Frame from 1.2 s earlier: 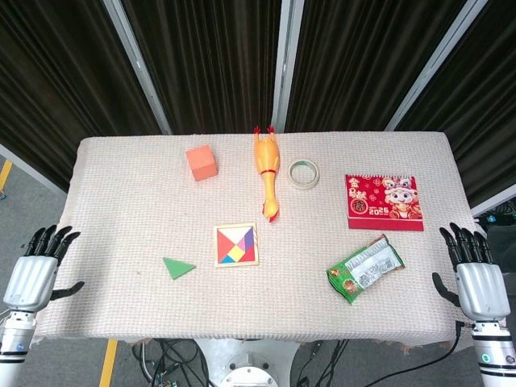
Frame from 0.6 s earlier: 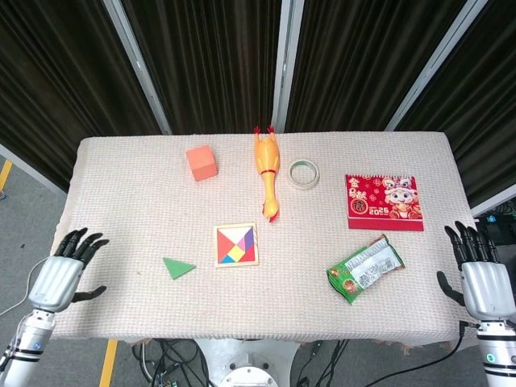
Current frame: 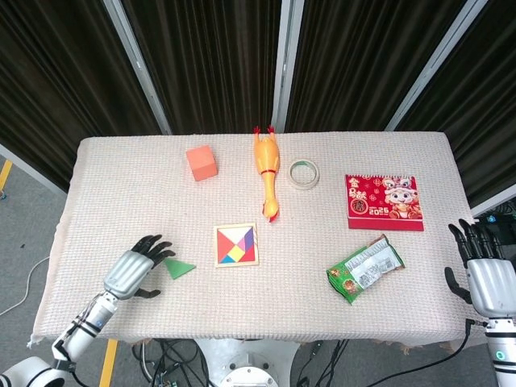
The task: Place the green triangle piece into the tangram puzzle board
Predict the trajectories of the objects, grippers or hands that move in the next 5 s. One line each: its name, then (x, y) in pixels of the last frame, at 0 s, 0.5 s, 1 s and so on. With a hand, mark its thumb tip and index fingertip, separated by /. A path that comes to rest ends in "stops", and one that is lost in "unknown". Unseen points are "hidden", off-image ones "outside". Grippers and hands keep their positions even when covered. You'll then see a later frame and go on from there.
green triangle piece: (177, 268) (177, 268) (177, 268) (178, 267) (179, 266) (181, 263) (192, 251) (205, 240) (217, 237) (226, 235) (230, 235)
left robot hand: (160, 292)/(175, 254) (166, 286)/(181, 252) (170, 283)/(183, 251) (174, 279)/(184, 253) (175, 278)/(183, 257) (178, 275)/(184, 255) (189, 264)/(194, 243) (204, 253)/(206, 233) (215, 250)/(217, 229) (224, 249)/(225, 228) (229, 248)/(229, 228)
right robot hand: (447, 268)/(450, 224) (451, 267)/(453, 224) (450, 266)/(452, 224) (449, 267)/(451, 224) (449, 268)/(451, 225) (450, 267)/(452, 224) (452, 262)/(455, 218) (456, 262)/(461, 218) (460, 264)/(465, 220) (462, 264)/(467, 220) (464, 265)/(470, 220)

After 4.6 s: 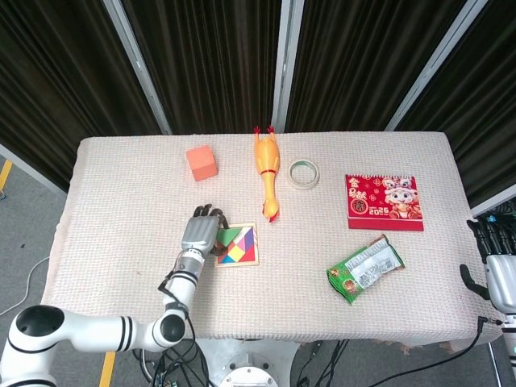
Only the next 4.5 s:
left robot hand: (226, 248)/(227, 228) (229, 247)/(230, 228) (232, 247)/(232, 228) (233, 248)/(234, 228) (233, 247)/(235, 225) (230, 244)/(234, 216) (229, 240)/(232, 212) (232, 237)/(235, 207) (197, 241)/(202, 210) (147, 253)/(152, 222)

